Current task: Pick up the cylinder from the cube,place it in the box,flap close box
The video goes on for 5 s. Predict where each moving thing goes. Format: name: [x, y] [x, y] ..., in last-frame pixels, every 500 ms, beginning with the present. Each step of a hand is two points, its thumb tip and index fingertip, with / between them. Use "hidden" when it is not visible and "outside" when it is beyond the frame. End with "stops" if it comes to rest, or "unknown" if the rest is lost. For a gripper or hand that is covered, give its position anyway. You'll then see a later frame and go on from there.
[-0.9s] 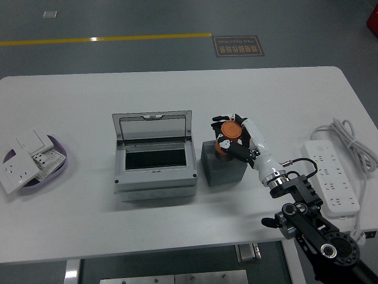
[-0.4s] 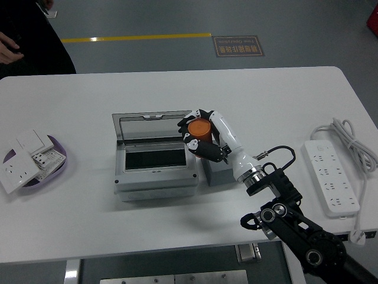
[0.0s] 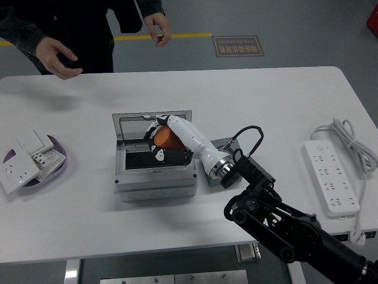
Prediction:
orange cylinder: [169, 140] [165, 149] [162, 156] hidden hidden hidden hidden hidden hidden hidden hidden
transparent hinged box lid: [153, 126] [153, 126] [153, 126] [153, 126] [153, 127] [153, 128] [153, 134] [155, 151] [156, 155] stops
white and black robot hand: [152, 146]/[145, 138] [152, 159]/[145, 149] [150, 166]/[136, 149] [136, 175]/[128, 151] [122, 158]/[118, 131] [129, 132]/[128, 108] [140, 136]/[138, 112] [141, 159]/[135, 133] [154, 153]/[149, 128] [193, 104]/[194, 79] [260, 92]/[264, 76]
human hand on the left: [77, 59]/[82, 70] [132, 112]/[113, 148] [133, 115]/[115, 148] [136, 115]/[115, 148] [135, 114]/[115, 148] [135, 115]/[115, 148] [135, 118]/[115, 149] [134, 120]/[115, 150] [73, 64]/[72, 85] outside outside
human hand on the right: [156, 41]/[158, 46] [177, 110]/[203, 133] [178, 113]/[194, 143] [177, 112]/[194, 142] [176, 112]/[195, 141] [176, 113]/[195, 141] [177, 115]/[195, 142] [178, 119]/[198, 141] [145, 81]/[152, 93] outside outside

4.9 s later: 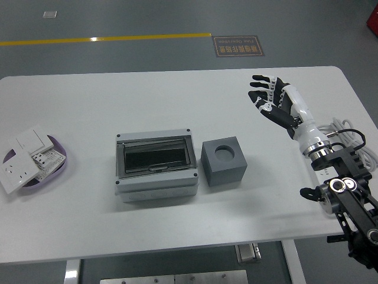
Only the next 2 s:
white and black robot hand: [249, 93]/[253, 77] [304, 88]/[310, 73] [306, 89]/[312, 74] [310, 89]/[315, 75] [316, 90]/[321, 76]

